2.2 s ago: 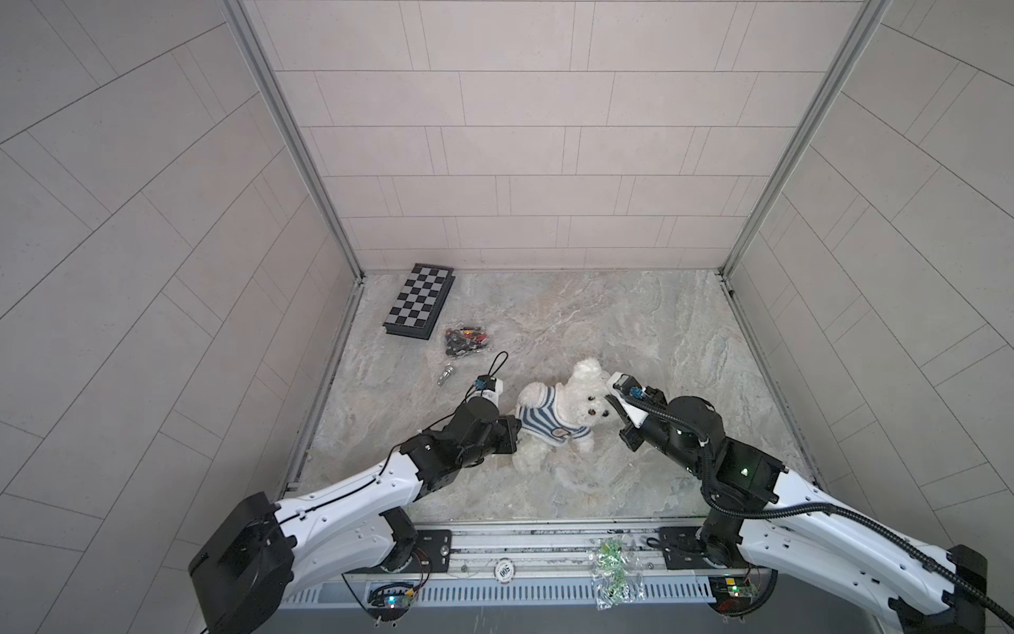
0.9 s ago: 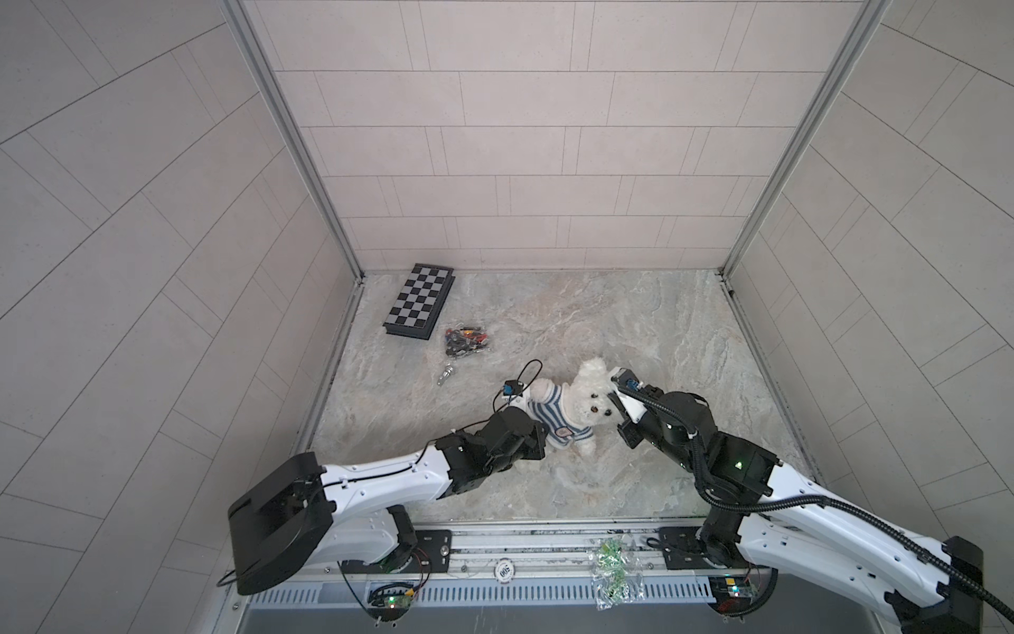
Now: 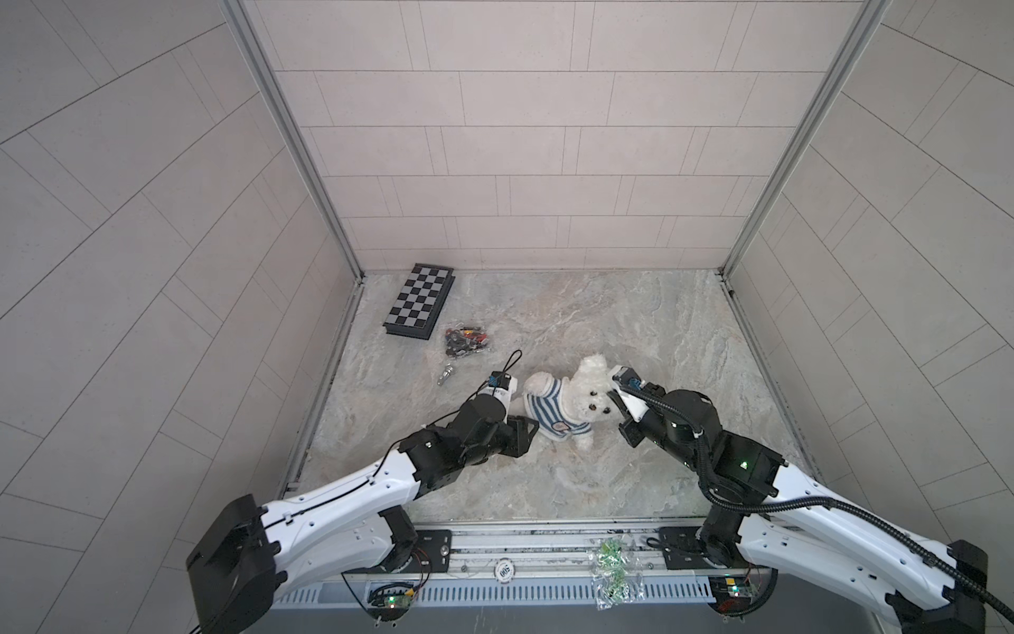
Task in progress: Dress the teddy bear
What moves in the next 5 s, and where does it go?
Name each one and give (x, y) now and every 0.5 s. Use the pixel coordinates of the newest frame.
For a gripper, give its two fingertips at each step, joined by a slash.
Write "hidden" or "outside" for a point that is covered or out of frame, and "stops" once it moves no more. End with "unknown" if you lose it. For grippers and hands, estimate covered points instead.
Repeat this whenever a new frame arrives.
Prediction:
white teddy bear: (562, 406) (558, 406) (556, 407) (551, 403) (536, 377) (526, 360) (534, 376) (541, 393) (547, 408) stops
left gripper: (539, 422)/(537, 430) (535, 398)/(531, 407) (534, 396)/(531, 404) (524, 388)/(521, 397) (528, 370)/(527, 379) (535, 363)/(534, 372) (544, 393)/(542, 402) (553, 422)/(550, 432) (553, 438)/(550, 448) (534, 420)/(533, 431) (530, 419)/(529, 428)
right gripper: (607, 391)/(616, 382) (601, 398)/(611, 389) (596, 404)/(606, 394) (593, 403)/(604, 395) (603, 393)/(617, 385) (611, 386)/(629, 378) (609, 389)/(627, 381) (607, 392)/(625, 383) (601, 396)/(620, 387) (588, 400)/(607, 392) (581, 403)/(600, 394)

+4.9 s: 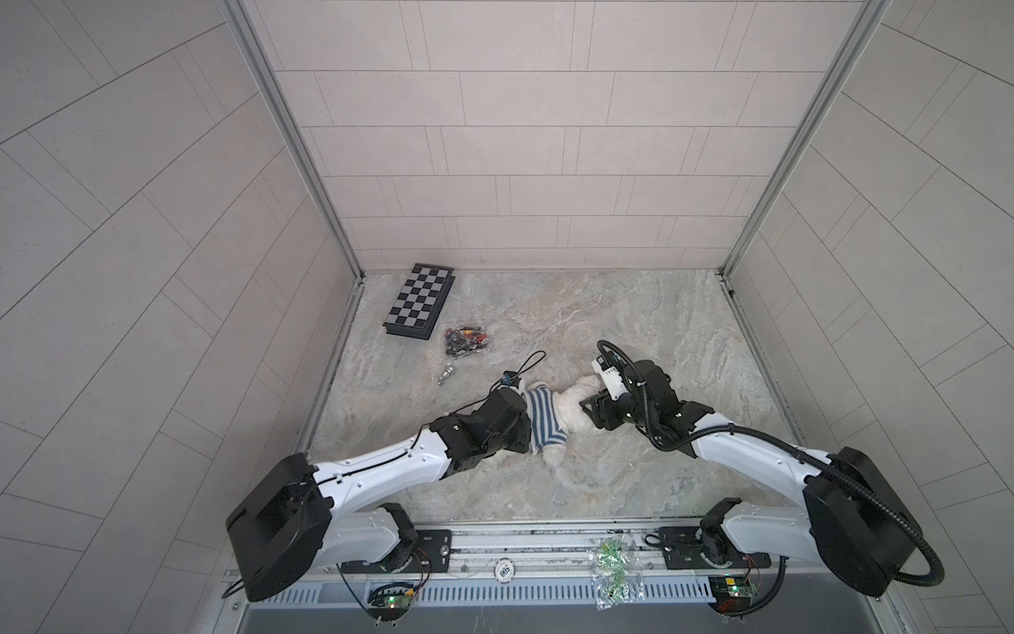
white teddy bear: (550, 415) (547, 417) (551, 409) (552, 407) (556, 406) (560, 406) stops
left gripper: (531, 417)/(531, 426) (528, 423)/(526, 431) (532, 411)/(531, 417) (532, 407)/(531, 413) (526, 408)/(524, 414) (521, 411)/(519, 417) (525, 413)/(524, 419) (531, 418)/(529, 424) (536, 423)/(535, 429) (537, 426)/(536, 432) (545, 433)/(543, 440)
right gripper: (580, 403)/(600, 393) (583, 403)/(600, 395) (591, 395)/(600, 382) (593, 397)/(603, 388) (596, 397)/(604, 390) stops

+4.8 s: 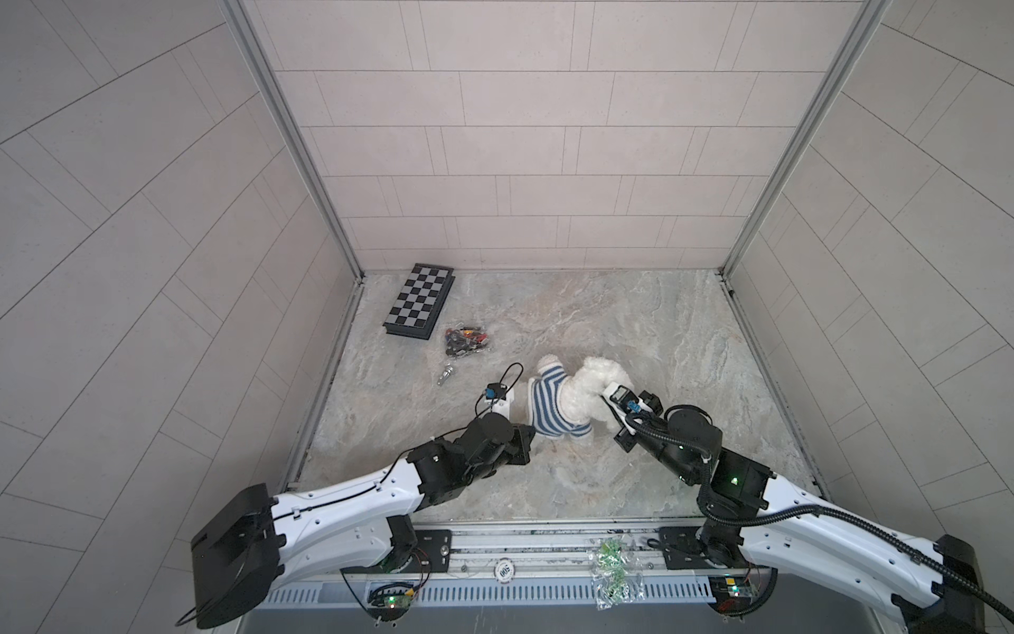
white teddy bear: (564, 399) (564, 399) (565, 398) (564, 399) (563, 403) (559, 411) (556, 413) (557, 412) (555, 416) (552, 421) (551, 423)
blue and white striped sweater: (553, 404) (555, 404) (555, 403) (552, 404) (551, 408) (548, 419) (545, 424) (544, 422) (543, 427) (542, 435) (542, 437)
left gripper: (535, 426)/(534, 433) (559, 444)/(558, 452) (555, 437)/(554, 444) (549, 436)/(548, 442) (541, 423)/(539, 432) (522, 405)/(521, 414) (521, 404)/(519, 411) (514, 402)/(512, 408) (513, 395)/(512, 401) (516, 388)/(514, 393) (519, 388)/(517, 392)
right gripper: (602, 396)/(610, 390) (602, 395)/(610, 388) (602, 395)/(610, 388) (602, 396)/(610, 390) (602, 400)/(610, 395) (598, 407)/(604, 401) (596, 410)/(601, 404) (597, 411)/(602, 404) (596, 413)/(601, 406) stops

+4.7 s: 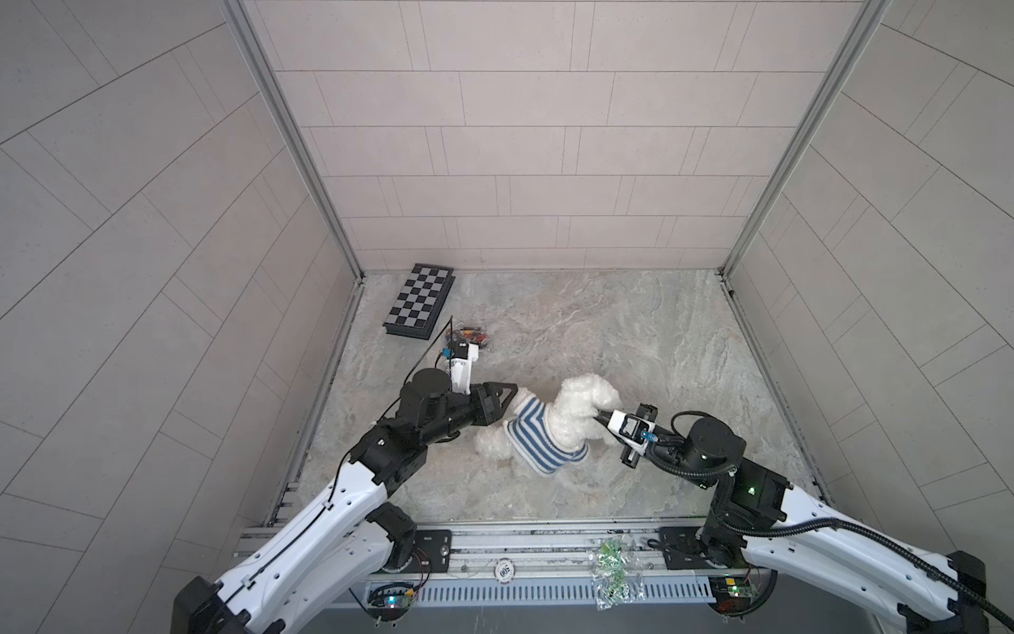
left gripper: (517, 385)/(515, 390) (520, 389)/(519, 394) (524, 393)/(523, 398) (525, 392)/(523, 397) (531, 393)/(530, 398) (541, 396)/(540, 401) stops
right gripper: (594, 418)/(599, 411) (593, 418)/(598, 411) (593, 417)/(597, 411) (584, 415)/(592, 405) (570, 414)/(582, 398) (559, 423)/(569, 406) (554, 426)/(561, 414) (555, 425)/(561, 415) (553, 430)/(561, 417) (549, 429)/(559, 414) (556, 421)/(565, 401)

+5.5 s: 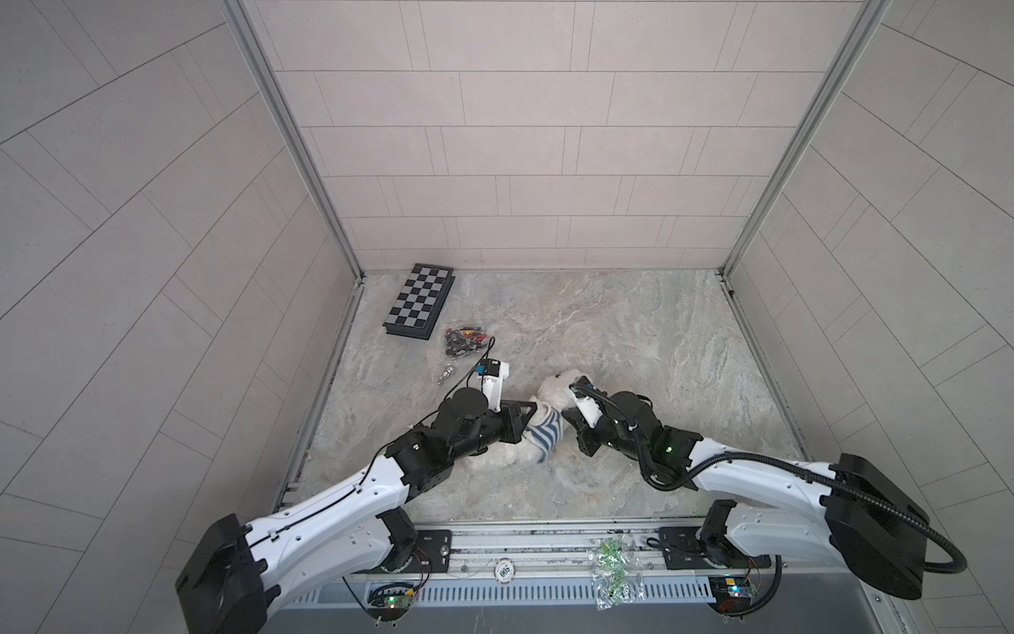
blue and white striped sweater: (540, 431) (538, 434) (535, 436) (538, 434) (539, 433) (541, 429) (542, 426) (537, 424) (522, 419) (525, 429) (534, 442)
left gripper: (537, 404)/(535, 409) (537, 403)/(535, 407) (537, 401)/(536, 406) (540, 397)/(538, 401) (539, 395)/(538, 399) (539, 395)/(537, 399) (539, 395)/(537, 399) (530, 391)/(529, 396) (515, 383)/(513, 388) (528, 397)/(526, 403) (540, 410)/(538, 417)
right gripper: (562, 412)/(570, 388) (558, 425)/(566, 405) (552, 441)/(560, 423) (530, 443)/(540, 427) (526, 436)/(535, 426) (532, 439)/(539, 431) (535, 444)/(541, 436) (538, 446)/(549, 436) (560, 427)/(577, 413) (583, 411)/(602, 399) (588, 412)/(607, 402)

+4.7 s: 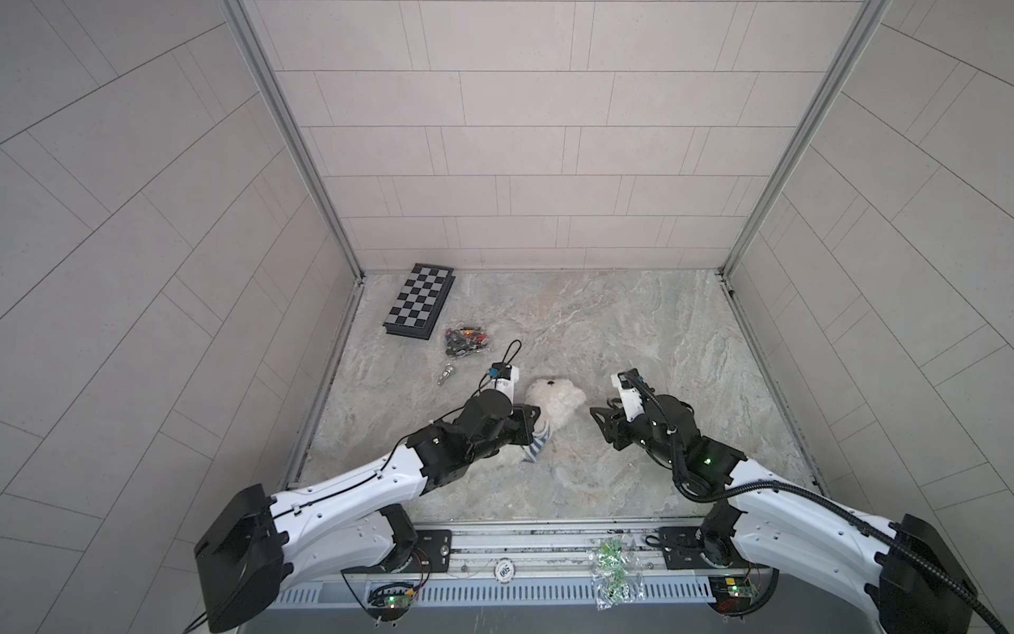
white teddy bear: (528, 423) (529, 437) (530, 446) stops
left gripper: (540, 409)/(539, 415) (539, 411)/(538, 418) (536, 428)/(534, 435) (533, 452)/(530, 460) (539, 460)/(535, 468) (523, 434)/(520, 445) (467, 406)/(487, 410) (385, 377)/(444, 368) (377, 371)/(428, 360) (386, 358)/(431, 349) (391, 352)/(436, 346)
right gripper: (589, 409)/(608, 399) (587, 415)/(606, 404) (573, 431)/(590, 419) (561, 447)/(573, 433) (583, 434)/(596, 422) (564, 409)/(581, 397) (588, 383)/(615, 374) (640, 357)/(681, 353) (656, 349)/(702, 349) (662, 350)/(708, 351) (659, 357)/(705, 358)

